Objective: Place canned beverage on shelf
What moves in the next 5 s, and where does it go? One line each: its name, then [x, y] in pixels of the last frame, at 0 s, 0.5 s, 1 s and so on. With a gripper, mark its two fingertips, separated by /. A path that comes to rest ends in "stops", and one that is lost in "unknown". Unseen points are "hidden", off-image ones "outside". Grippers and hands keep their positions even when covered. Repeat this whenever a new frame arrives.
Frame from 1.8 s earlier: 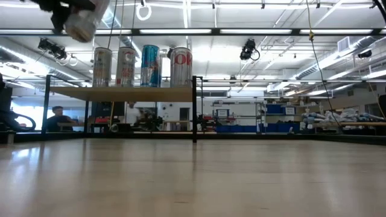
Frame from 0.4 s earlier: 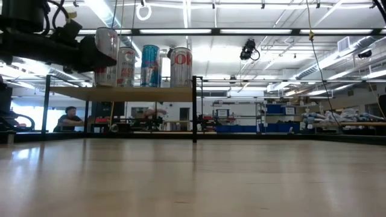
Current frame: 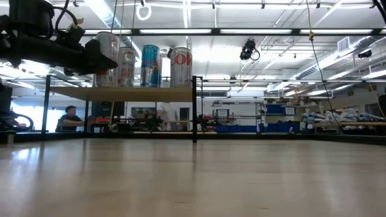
robot's left gripper: [109, 68]/[117, 64] [108, 69]/[117, 65] [109, 64]/[120, 58] [114, 49]/[124, 44] [111, 31]/[121, 24] [98, 29]/[108, 20] [96, 33]/[102, 26] [92, 42]/[98, 36] [99, 55]/[106, 51] [100, 54]/[107, 50] [102, 53]/[106, 51]
robot's right gripper: outside outside outside outside outside outside outside [151, 9]/[157, 17] [150, 11]/[154, 19] [152, 24]/[157, 30] [147, 17]/[153, 28]

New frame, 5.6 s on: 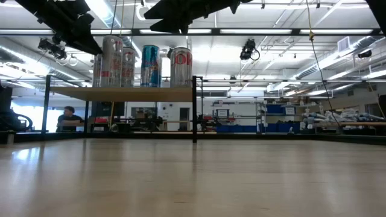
silver Celsius can with red lettering: [112, 62] [113, 62] [114, 63] [115, 63] [115, 63] [115, 63] [115, 63] [115, 63] [115, 63] [121, 63] [121, 63]
robot's left gripper: [98, 54]/[103, 53] [100, 54]/[104, 52] [105, 50]/[109, 48] [102, 49]/[107, 48] [100, 50]/[105, 50] [102, 50]/[107, 49] [106, 28]/[110, 24] [99, 27]/[103, 25] [101, 52]/[105, 52] [106, 57]/[111, 56] [99, 49]/[103, 49]
robot's right gripper: [145, 14]/[150, 27] [146, 16]/[151, 29] [146, 16]/[151, 29] [146, 17]/[151, 30] [145, 7]/[149, 15] outside/[155, 1] outside [130, 2]/[134, 12] [127, 27]/[132, 35] [124, 28]/[129, 37] [128, 22]/[134, 32]

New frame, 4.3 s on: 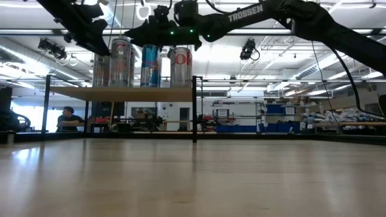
robot's left gripper: [105, 55]/[110, 54] [102, 56]/[107, 55] [97, 45]/[101, 43] [99, 44]/[102, 41] [103, 39]/[105, 34] [107, 16]/[104, 7] outside [110, 5]/outside [114, 0]/outside outside outside
robot's right gripper: [126, 30]/[131, 38] [125, 30]/[131, 39] outside/[141, 11] outside outside/[224, 8] outside outside outside outside outside outside

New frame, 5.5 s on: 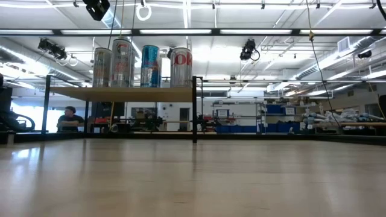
silver Celsius can with pineapple design: hidden hidden hidden hidden [370, 81] [367, 80] [362, 80] [351, 82] [346, 82] [361, 78] [362, 78]
robot's left gripper: outside outside outside outside outside [124, 2]/outside stops
robot's right gripper: outside outside outside outside outside/[371, 119] [377, 90]/[349, 115] [375, 96]/[346, 119] [371, 98]/[346, 119] [356, 94]/[337, 114] [373, 98]/[349, 121] outside/[355, 122]

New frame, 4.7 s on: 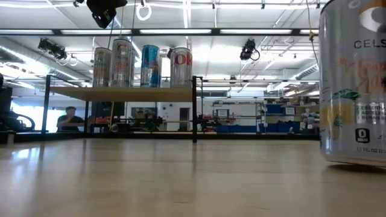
silver Celsius can with pineapple design: [367, 76] [359, 79] [357, 78] [326, 74] [288, 69] [258, 78] [236, 80] [196, 36] [156, 23] [134, 20] [133, 24]
robot's left gripper: [125, 4]/outside [125, 4]/outside [125, 4]/outside [126, 4]/outside [127, 6]/outside [127, 6]/outside [123, 22]/[114, 1] [124, 28]/outside [123, 34]/[112, 5] [125, 31]/[114, 1] [136, 13]/outside
robot's right gripper: outside/[354, 120] [378, 96]/[343, 123] [355, 68]/[318, 109] [337, 79]/[315, 108] [281, 64]/[273, 93] [251, 77]/[246, 98] [234, 84]/[230, 102] [188, 27]/[189, 50] [156, 7]/[164, 30] [123, 6]/[132, 29] [124, 9]/[133, 32]

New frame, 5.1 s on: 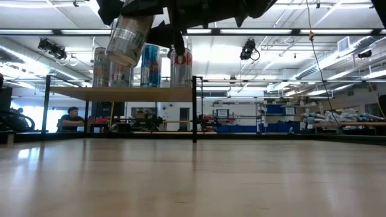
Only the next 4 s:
silver Celsius can with pineapple design: [133, 25] [133, 26] [133, 28] [135, 33] [137, 38] [138, 41] [139, 42] [140, 43] [139, 40]
robot's left gripper: [137, 11]/outside [146, 15]/outside [151, 15]/outside [151, 24]/outside [151, 36]/[147, 1] [151, 40]/[147, 8] [152, 37]/[150, 9] [150, 37]/[147, 13] [136, 36]/[131, 10]
robot's right gripper: [125, 12]/[134, 35] [124, 12]/[133, 36] [126, 17]/[134, 41] [127, 22]/[136, 46] [129, 26]/[137, 49] [130, 30]/[139, 53] [130, 30]/[139, 53] [131, 31]/[140, 54] [130, 27]/[139, 53]

